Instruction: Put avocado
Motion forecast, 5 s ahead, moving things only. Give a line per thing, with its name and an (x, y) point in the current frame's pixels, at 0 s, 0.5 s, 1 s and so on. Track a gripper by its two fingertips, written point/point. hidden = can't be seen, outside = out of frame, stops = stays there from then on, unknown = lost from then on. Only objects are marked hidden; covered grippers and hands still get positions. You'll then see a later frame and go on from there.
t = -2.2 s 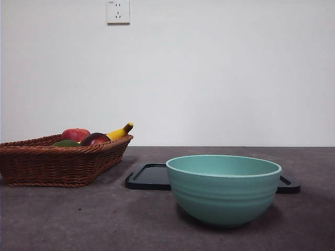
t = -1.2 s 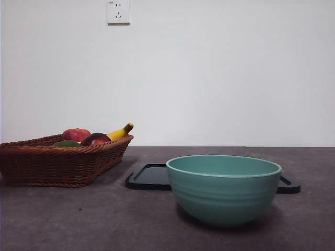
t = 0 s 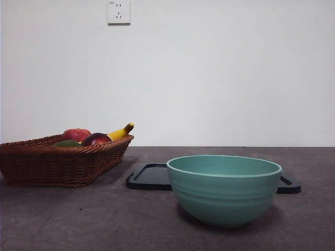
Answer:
green avocado: (65, 151) (65, 151) (65, 151) (65, 151) (65, 151) (61, 143) (114, 109) (184, 67) (222, 152) (219, 185) (228, 187)
left gripper: outside outside outside (25, 124)/(76, 111) (33, 163)/(85, 158) (43, 156)/(80, 155) (98, 122)/(138, 120) (164, 83)/(216, 79) (204, 166)/(256, 180) (196, 192)/(244, 197) (198, 147)/(268, 148)

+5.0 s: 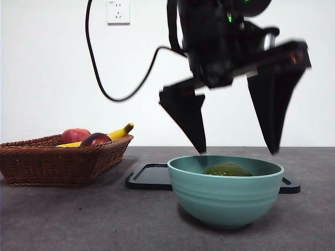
green avocado: (228, 187) (229, 187) (229, 187) (229, 187) (229, 187) (228, 187) (225, 187) (218, 177) (197, 156) stops
teal bowl: (226, 191) (226, 191) (226, 191) (226, 191) (226, 191) (226, 191) (226, 190) (218, 181) (199, 159) stops
left gripper: (203, 153)/(274, 154) (81, 0)/(142, 6) outside outside outside outside outside outside outside outside outside
right gripper: outside outside outside outside outside (253, 165)/(303, 170) (254, 181)/(284, 180) (246, 177)/(255, 174) (224, 157)/(229, 159) (203, 131)/(238, 138) (219, 81)/(265, 82)

